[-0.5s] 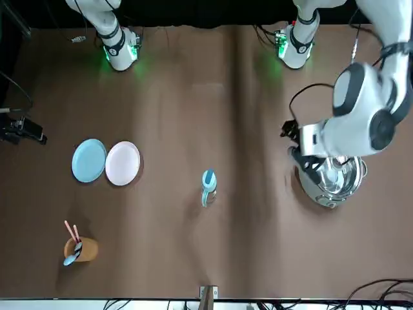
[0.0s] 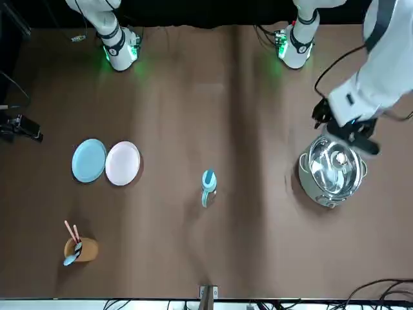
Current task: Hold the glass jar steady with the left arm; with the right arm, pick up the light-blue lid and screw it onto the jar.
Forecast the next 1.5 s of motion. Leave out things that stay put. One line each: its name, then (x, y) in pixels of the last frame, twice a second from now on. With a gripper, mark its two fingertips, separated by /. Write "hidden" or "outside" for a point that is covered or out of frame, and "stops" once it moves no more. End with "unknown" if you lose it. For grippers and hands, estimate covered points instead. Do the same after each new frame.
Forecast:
right gripper: (354, 150)/(332, 138) (352, 133)/(329, 124) (366, 141)/(343, 135) (382, 150)/(358, 148)

